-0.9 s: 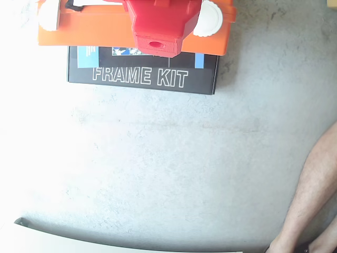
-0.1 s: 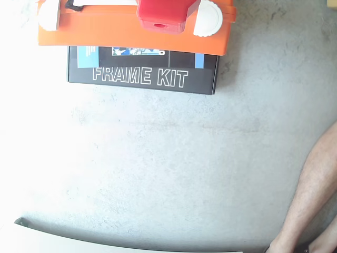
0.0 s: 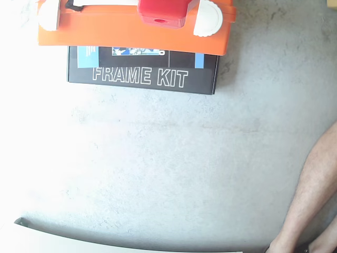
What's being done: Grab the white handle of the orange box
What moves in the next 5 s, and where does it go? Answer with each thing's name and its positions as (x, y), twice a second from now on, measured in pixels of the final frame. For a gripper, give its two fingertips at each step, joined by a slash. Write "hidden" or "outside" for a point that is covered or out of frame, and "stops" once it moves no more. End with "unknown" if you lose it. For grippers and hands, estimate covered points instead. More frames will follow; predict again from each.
orange box with white handle: (136, 22) (136, 22) (136, 22) (136, 22) (136, 22) (136, 22) (136, 22) (136, 22) (136, 25) (135, 33) (137, 45)
red robot gripper: (162, 19)/(164, 2) outside (151, 10)/(153, 0) (143, 9)/(146, 0) (136, 11)/(139, 1) (131, 20)/(135, 2) (134, 18)/(137, 3) (133, 25)/(136, 13) (131, 41)/(133, 32) (128, 71)/(130, 64) (124, 95)/(126, 91)

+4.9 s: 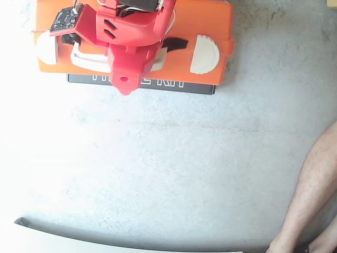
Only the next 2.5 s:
orange box with white handle: (134, 40) (150, 65) (163, 94) (173, 115) (179, 118) (176, 119)
red robot gripper: (125, 94)/(127, 90) (118, 100)/(122, 96) (92, 150)/(101, 145) (56, 227)/(70, 220) (50, 238)/(66, 232) (53, 240)/(67, 233)

